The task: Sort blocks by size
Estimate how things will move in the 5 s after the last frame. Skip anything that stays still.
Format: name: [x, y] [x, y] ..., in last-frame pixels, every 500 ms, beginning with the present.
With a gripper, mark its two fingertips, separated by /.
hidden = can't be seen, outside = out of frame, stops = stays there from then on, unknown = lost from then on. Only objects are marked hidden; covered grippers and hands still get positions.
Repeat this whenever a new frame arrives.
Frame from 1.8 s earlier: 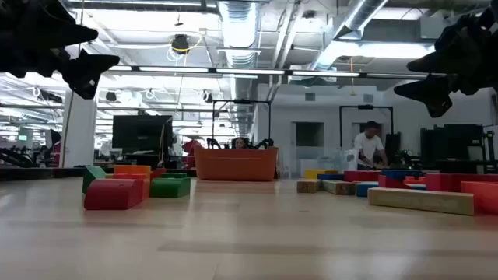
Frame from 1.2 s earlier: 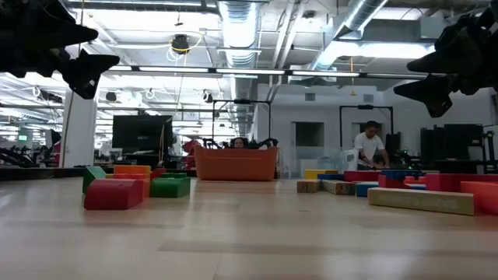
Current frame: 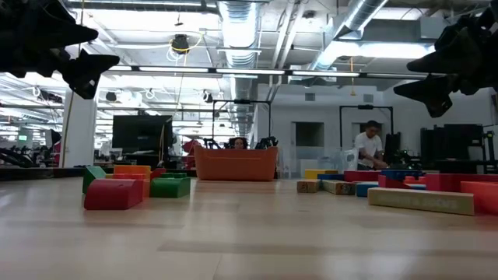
yellow rectangular block: [321, 176] [321, 176] [321, 176] [321, 176] [321, 176] [321, 176] [321, 176] [321, 176] [319, 175] [309, 130] [310, 147]
robot's left gripper: [115, 70]/[96, 49] [117, 60]/[98, 38] [115, 68]/[97, 44] [129, 84]/[129, 69] [135, 87]/[138, 76] [151, 94]/[153, 89] [173, 95]/[176, 95] [177, 96]/[180, 96] [173, 102]/[176, 102] [170, 90]/[172, 88] [169, 91]/[171, 89]
robot's right gripper: [407, 69]/[394, 92] [398, 50]/[387, 75] [394, 34]/[384, 61] [374, 74]/[370, 95] [328, 128]/[339, 131] [312, 140]/[323, 140] [311, 154]/[325, 152] [315, 187]/[334, 179] [319, 185]/[325, 182] [299, 122]/[305, 122] [307, 153]/[313, 152]

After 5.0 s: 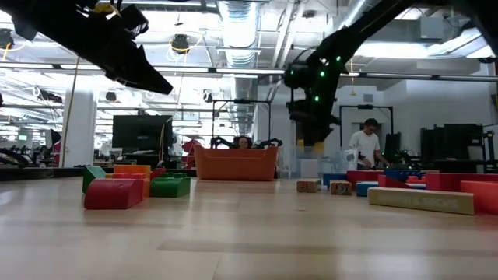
yellow rectangular block: [310, 147] [312, 168] [313, 173] stops
wooden plank numbered 51: [309, 186] [309, 186] [309, 186] [309, 186] [309, 186] [308, 185] [302, 179] [298, 181] stops
robot's left gripper: [169, 91]/[171, 89] [166, 96]/[168, 95] [166, 96]/[167, 96] [166, 96]/[167, 96] [166, 97]/[167, 96] [166, 97]/[167, 96] [166, 97]/[167, 96] [165, 98]/[166, 97] [163, 101]/[163, 101] [159, 106]/[159, 106] [159, 105]/[160, 105]
robot's right gripper: [307, 153]/[313, 152] [306, 157]/[314, 155] [284, 108]/[276, 107] [317, 143]/[292, 137] [328, 184]/[300, 175] [323, 187]/[309, 184] [318, 178]/[305, 175] [304, 157]/[297, 156] [292, 168]/[277, 166] [272, 167]/[262, 164] [283, 179]/[275, 174]

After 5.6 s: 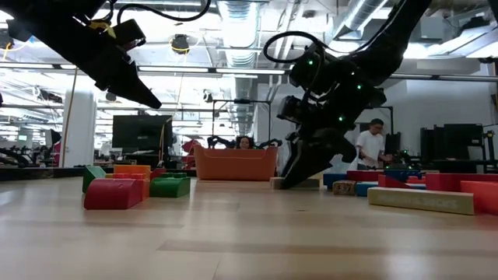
wooden plank numbered 51: [295, 184] [305, 161] [313, 146] [315, 163] stops
red rectangular block: [365, 177] [365, 177] [365, 177] [365, 177] [365, 177] [368, 177] [370, 177] [373, 177] stops
robot's right gripper: [286, 185]/[282, 182] [298, 116]/[301, 113] [304, 157]/[307, 155] [308, 156]/[313, 153] [316, 140]/[313, 137] [336, 180]/[325, 174] [351, 187]/[338, 181] [329, 168]/[320, 163] [331, 162]/[321, 155] [335, 176]/[321, 170] [341, 185]/[326, 179]

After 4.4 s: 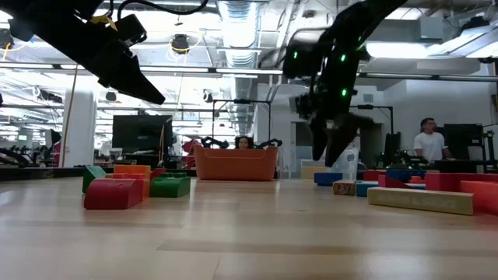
dark blue block: [328, 179] [337, 179] [339, 179] [321, 148] [320, 151] [320, 153] stops
robot's left gripper: [163, 101]/[163, 101] [159, 106]/[160, 106] [159, 106]/[160, 105] [159, 106]/[160, 105] [159, 106]/[160, 105] [159, 106]/[160, 105] [153, 113]/[154, 112] stops
robot's right gripper: [330, 168]/[317, 161] [339, 185]/[324, 179] [345, 185]/[331, 180] [311, 145]/[305, 142] [301, 133]/[303, 131] [307, 152]/[310, 149] [317, 127]/[320, 126] [346, 136]/[350, 136] [372, 169]/[378, 167] [366, 170]/[370, 169] [366, 180]/[368, 176]

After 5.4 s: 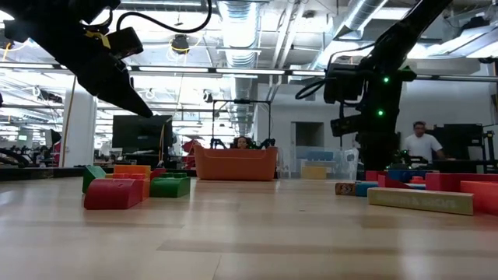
dark blue block: [384, 175] [347, 142] [324, 131] [321, 146] [326, 158] [333, 172] stops
red rectangular block: [377, 177] [377, 177] [377, 177] [377, 177] [377, 177] [377, 177] [377, 177] [377, 177] [375, 177] [324, 134] [295, 137]
robot's right gripper: [368, 187]/[367, 184] [312, 125]/[315, 124] [315, 138]/[315, 134] [311, 149]/[309, 146] [310, 147]/[308, 143] [315, 120]/[313, 119] [367, 153]/[359, 152] [382, 175]/[369, 171] [383, 182]/[373, 179] [316, 131]/[314, 128] [287, 136]/[289, 132]

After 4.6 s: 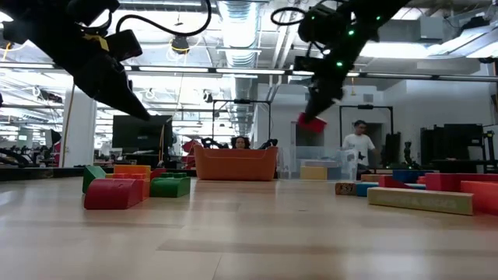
red rectangular block: [312, 123] [290, 140] [295, 155] [300, 170] stops
plain wooden plank: [381, 179] [381, 179] [381, 179] [381, 179] [381, 179] hidden hidden hidden [320, 138] [313, 145] [321, 165]
robot's right gripper: [303, 121]/[303, 118] [282, 141]/[284, 137] [292, 142]/[295, 138] [331, 143]/[320, 143] [360, 154]/[346, 152] [388, 178]/[369, 175] [394, 190]/[375, 185] [389, 190]/[378, 186] [309, 130]/[307, 126] [312, 152]/[311, 148] [304, 135]/[305, 130]

